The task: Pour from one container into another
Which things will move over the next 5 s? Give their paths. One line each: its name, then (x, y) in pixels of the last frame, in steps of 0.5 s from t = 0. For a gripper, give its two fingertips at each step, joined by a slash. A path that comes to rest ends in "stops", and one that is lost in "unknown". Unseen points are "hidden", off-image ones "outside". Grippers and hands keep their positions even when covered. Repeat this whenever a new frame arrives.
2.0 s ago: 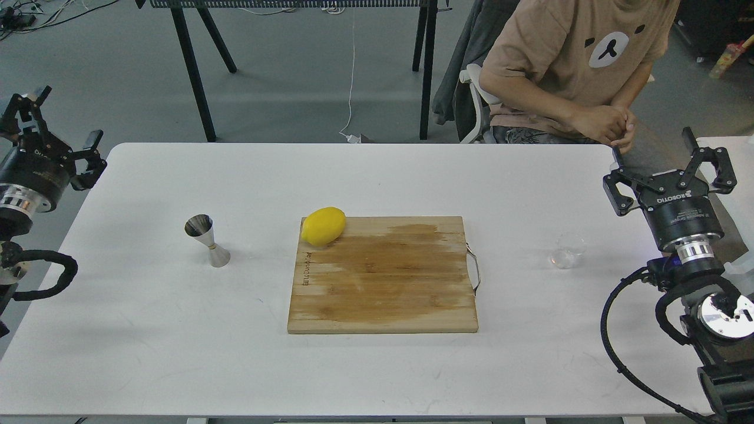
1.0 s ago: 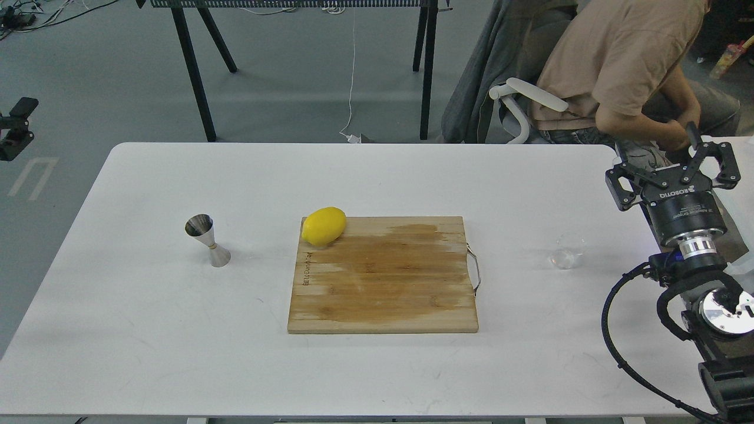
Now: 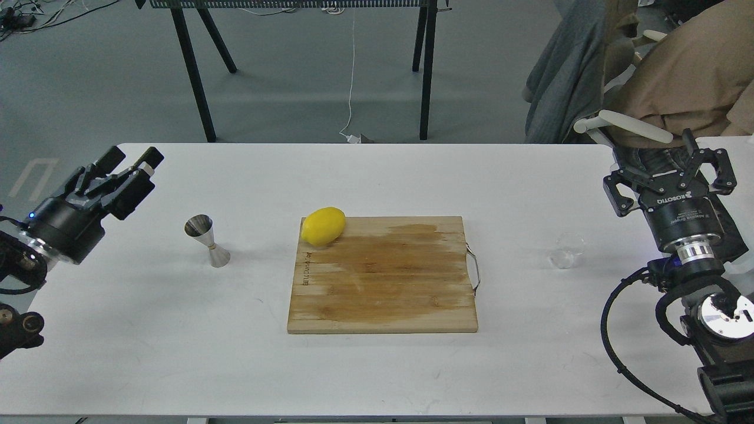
steel jigger: (206, 240) (206, 240) (206, 240) (206, 240) (206, 240) (206, 240) (209, 240) (213, 214) (227, 157) (303, 112) (394, 193)
robot's left gripper: (166, 169)/(130, 166) (200, 252)/(163, 244) (208, 265)/(171, 261) (226, 248)/(190, 245) (231, 244)/(195, 241) (244, 235)/(209, 233) (233, 232)/(214, 231) (231, 225)/(229, 225) (240, 150)/(238, 149) (332, 107)/(330, 106) (421, 195)/(419, 194)

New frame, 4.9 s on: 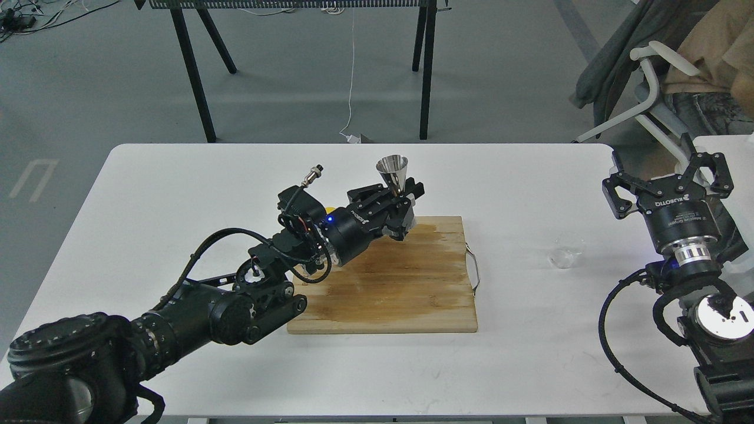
steel jigger: (396, 187) (383, 237) (372, 240) (373, 250) (376, 261) stops
robot's left gripper: (420, 188)/(418, 186) (406, 237)/(404, 236) (395, 242)/(389, 239) (399, 247)/(388, 240) (405, 263)/(379, 245) (405, 272)/(376, 253) (410, 283)/(381, 263) (398, 282)/(369, 263) (387, 286)/(359, 268) (339, 272)/(313, 256) (248, 180)/(243, 207)
robot's right gripper: (684, 135)/(620, 151) (684, 136)/(619, 152) (684, 137)/(620, 152) (683, 138)/(619, 153) (684, 137)/(619, 153) (683, 138)/(619, 153) (683, 140)/(619, 155) (682, 140)/(618, 155) (682, 140)/(619, 156) (682, 139)/(619, 155) (654, 135)/(593, 157)

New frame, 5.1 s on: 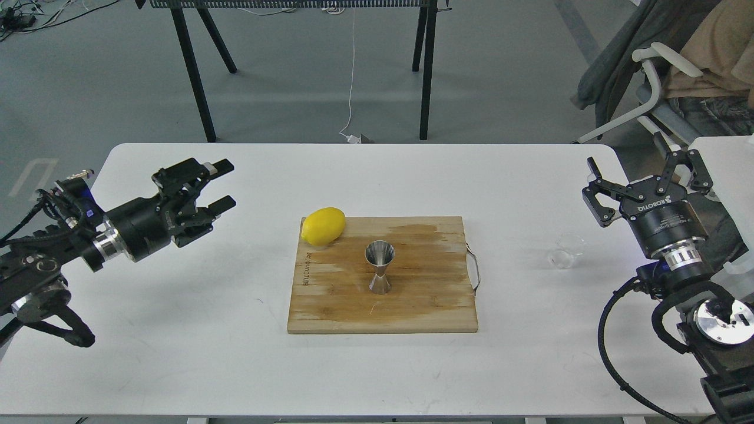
small clear glass cup: (567, 252) (567, 252) (567, 252) (567, 252) (567, 252) (567, 252) (567, 252) (565, 251) (562, 249) (555, 232) (522, 194)
robot's left gripper: (229, 166)/(231, 199) (105, 83)/(147, 126) (109, 96)/(151, 137) (107, 101)/(148, 142) (106, 104)/(147, 145) (106, 105)/(147, 146) (106, 108)/(147, 148) (108, 112)/(149, 152) stops
robot's right gripper: (656, 136)/(595, 158) (645, 193)/(591, 202) (636, 235)/(585, 242) (616, 253)/(569, 260) (599, 255)/(554, 262) (594, 248)/(550, 256) (585, 246)/(547, 253) (579, 243)/(549, 248) (571, 242)/(548, 247) (568, 237)/(548, 241) (536, 159)/(516, 169)

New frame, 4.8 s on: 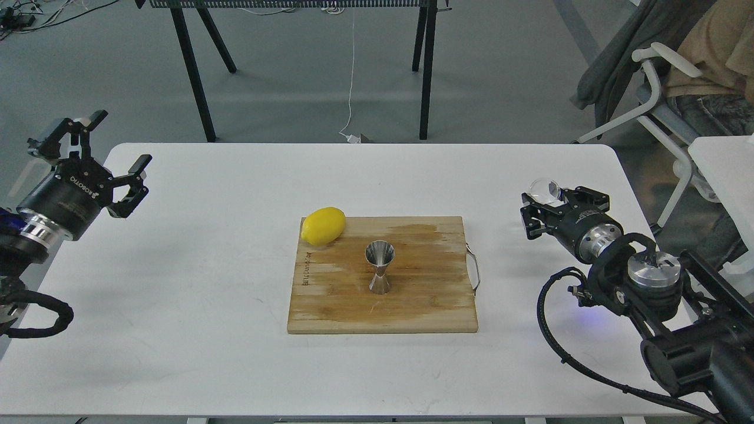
small clear glass cup: (543, 196) (474, 191) (420, 192) (410, 204) (399, 213) (393, 219) (390, 220) stops
robot's left gripper: (104, 115)/(145, 155) (108, 117)/(148, 157) (114, 123)/(154, 162) (117, 124)/(156, 163) (120, 127)/(159, 166) stops
robot's right gripper: (552, 191)/(531, 198) (467, 135)/(448, 154) (419, 171)/(408, 193) (407, 184)/(400, 205) (396, 190)/(391, 211) (389, 198)/(386, 218) (385, 204)/(384, 222) (379, 204)/(380, 222) (379, 200)/(381, 218) (381, 199)/(383, 216) (375, 209)/(379, 225)

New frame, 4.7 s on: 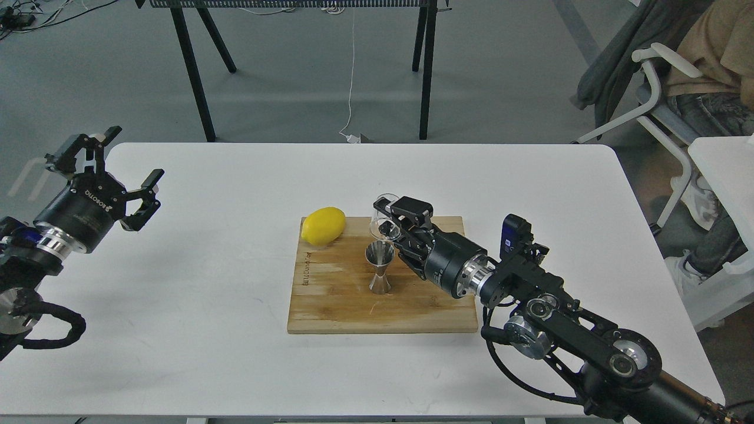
small clear glass cup: (385, 218) (385, 217) (384, 217) (387, 215) (385, 219) (384, 222) (384, 223) (383, 223) (383, 221) (382, 222) (406, 214)

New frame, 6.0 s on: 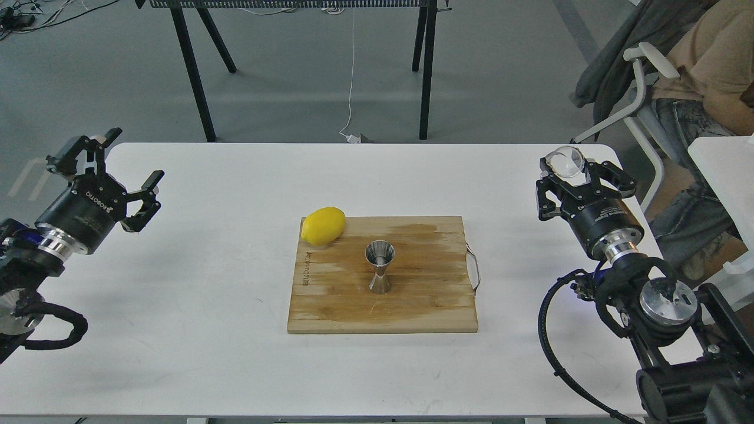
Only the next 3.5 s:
small clear glass cup: (567, 166) (582, 222) (573, 254) (567, 261) (563, 263) stops
robot's right gripper: (582, 164)/(560, 168) (599, 229)/(579, 228) (585, 252)/(566, 252) (580, 252)/(557, 253) (578, 255)/(549, 256) (586, 259)/(545, 261) (601, 240)/(554, 245) (645, 135)/(586, 162)

